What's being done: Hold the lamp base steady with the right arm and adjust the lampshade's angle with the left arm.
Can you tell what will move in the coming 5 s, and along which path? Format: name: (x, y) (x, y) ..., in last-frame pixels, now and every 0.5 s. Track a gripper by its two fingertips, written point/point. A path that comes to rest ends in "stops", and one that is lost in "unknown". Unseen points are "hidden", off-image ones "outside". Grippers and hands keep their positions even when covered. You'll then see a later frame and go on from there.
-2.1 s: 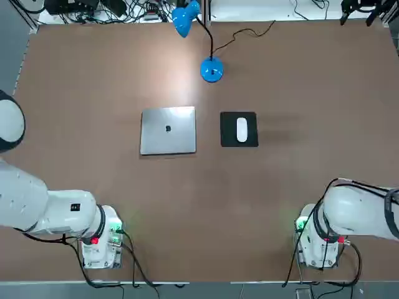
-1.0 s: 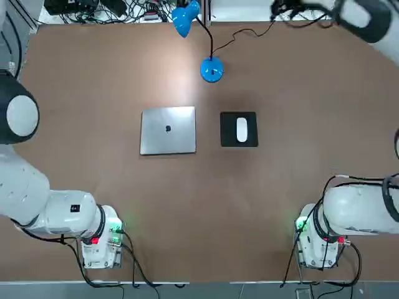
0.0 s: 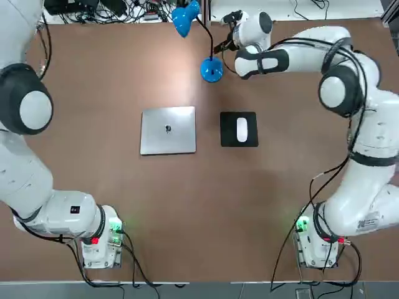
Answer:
left gripper: outside outside outside (174, 11)/(184, 14) (176, 15)/(186, 17) (179, 18)/(188, 20) (180, 21)/(190, 22) (182, 22)/(191, 23) (184, 22)/(193, 24) (185, 23)/(194, 24) (186, 21)/(195, 20)
right gripper: (213, 51)/(225, 50) (208, 56)/(220, 56) (207, 59)/(218, 59) (206, 61)/(217, 61) stops

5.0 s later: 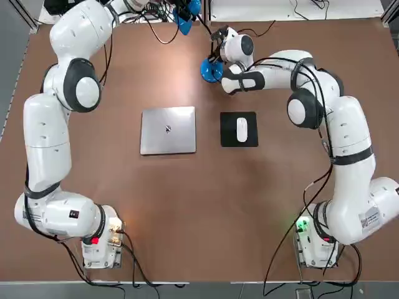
blue lampshade: (186, 16) (186, 16) (186, 17) (187, 19) (188, 21) (188, 23) stops
left gripper: (186, 21)/(195, 20) (187, 20)/(195, 19) (188, 18)/(196, 17) (190, 15)/(197, 16) (192, 13)/(198, 15) (192, 13)/(198, 17) (190, 14)/(198, 17) (188, 14)/(198, 18) outside outside outside

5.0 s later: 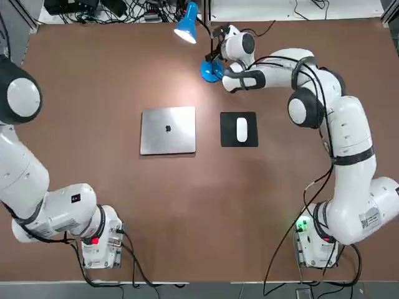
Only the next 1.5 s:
right gripper: (206, 60)/(218, 60) (241, 47)/(257, 47) (277, 34)/(296, 33) (312, 21)/(335, 20)

